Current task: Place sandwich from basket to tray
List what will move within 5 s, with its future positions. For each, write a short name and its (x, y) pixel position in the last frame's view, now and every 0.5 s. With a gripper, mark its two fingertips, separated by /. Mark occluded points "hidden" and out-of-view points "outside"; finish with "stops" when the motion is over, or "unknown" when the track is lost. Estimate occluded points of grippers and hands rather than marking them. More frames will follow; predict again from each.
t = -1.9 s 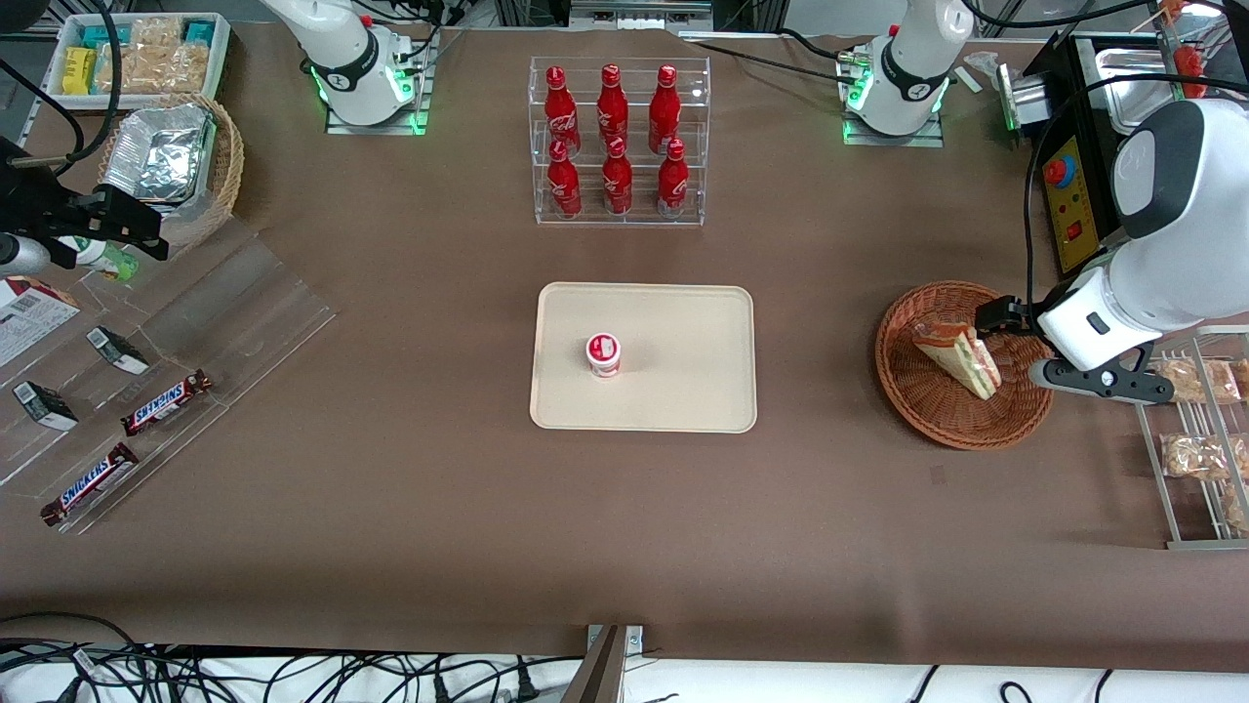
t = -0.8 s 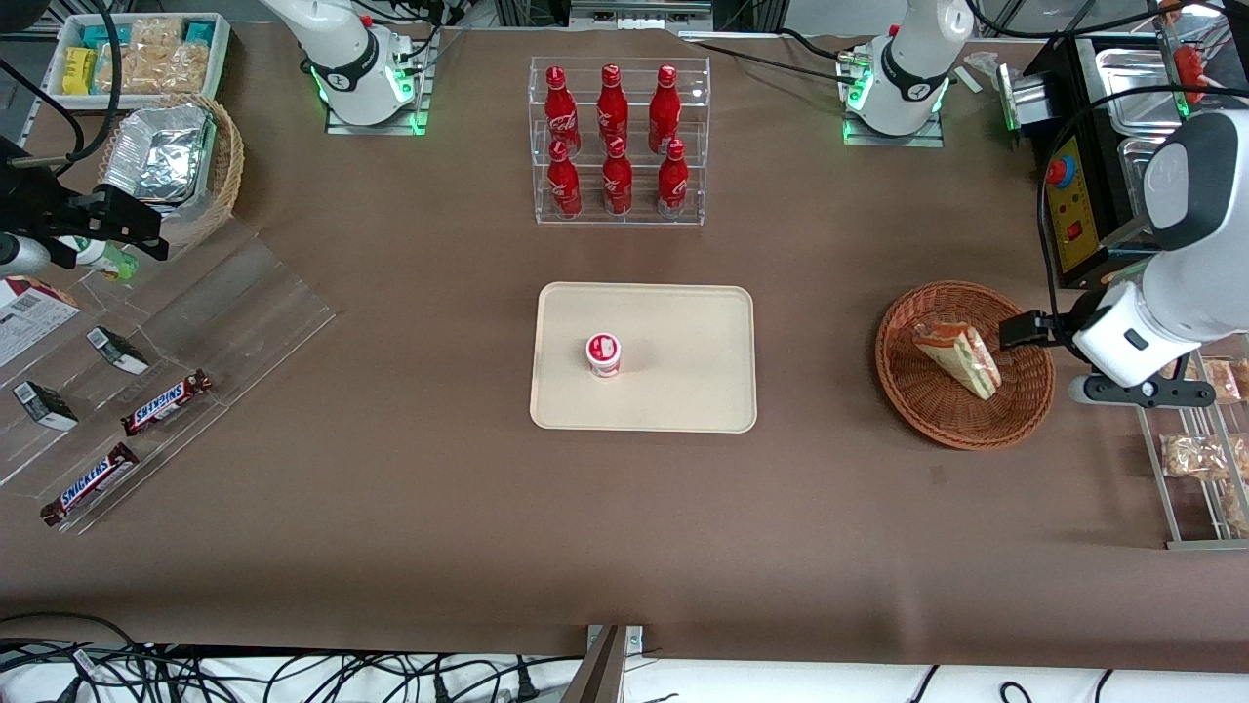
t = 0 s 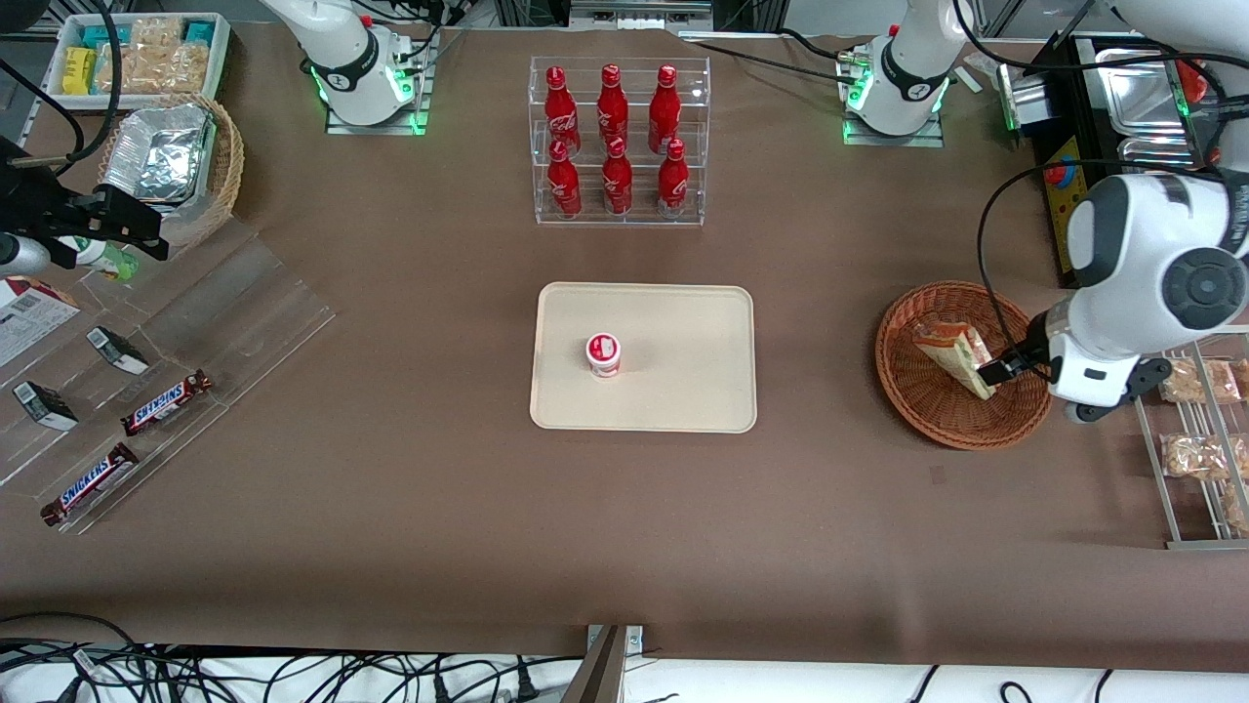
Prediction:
wrapped triangular sandwich: (958, 357) (958, 357) (958, 357) (958, 357) (960, 359) (959, 358) (958, 353) (930, 342) (863, 344) (797, 346) (744, 346)
gripper: (987, 371)/(1037, 340) (964, 374)/(1005, 339) (955, 368)/(993, 333) (949, 364)/(985, 329) (955, 356)/(973, 339) (957, 354)/(968, 342) (961, 346)/(977, 336) (927, 325)/(947, 318) (852, 307)/(872, 305) (791, 325)/(811, 325) (738, 322)/(756, 322)

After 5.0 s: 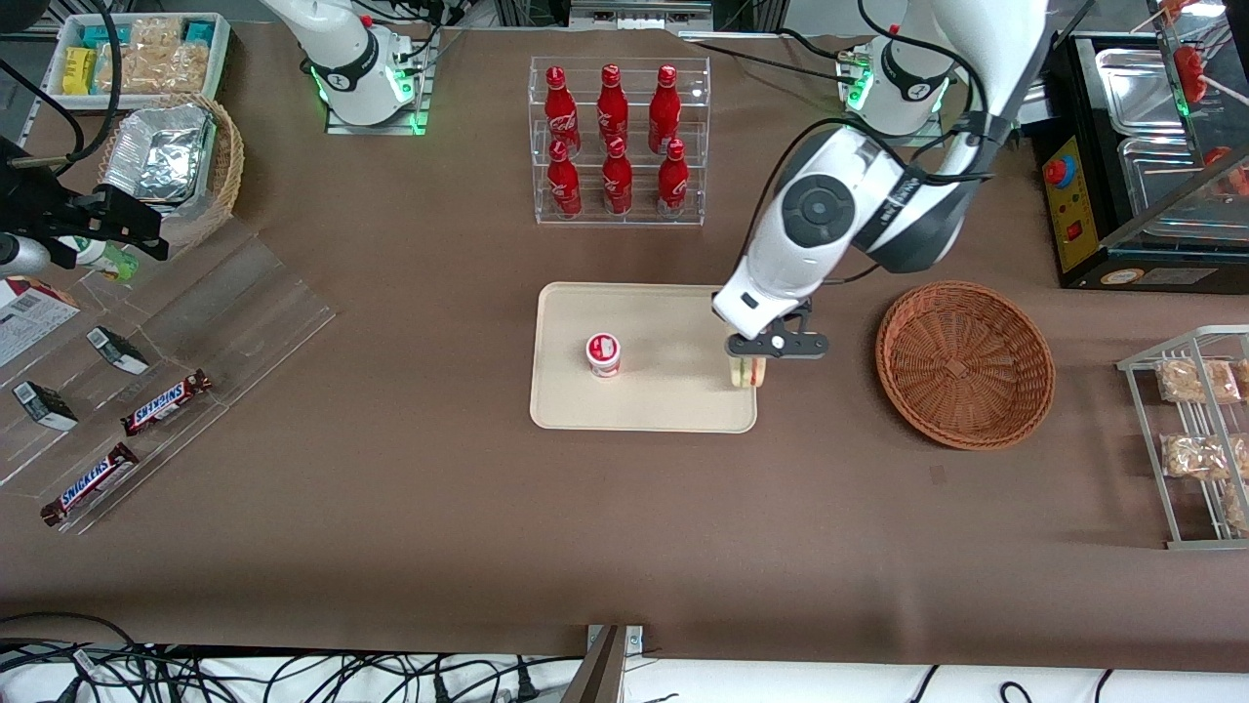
wrapped triangular sandwich: (746, 346) (720, 350) (712, 355) (709, 355) stops
gripper: (741, 323)/(759, 323) (710, 327)/(728, 327) (700, 336)/(717, 335) (697, 337)/(714, 336) (691, 334)/(709, 332) (692, 335)/(709, 333) (693, 337)/(712, 335) (682, 335)/(728, 331) (697, 325)/(755, 314) (772, 338)/(838, 324) (869, 356)/(939, 349)

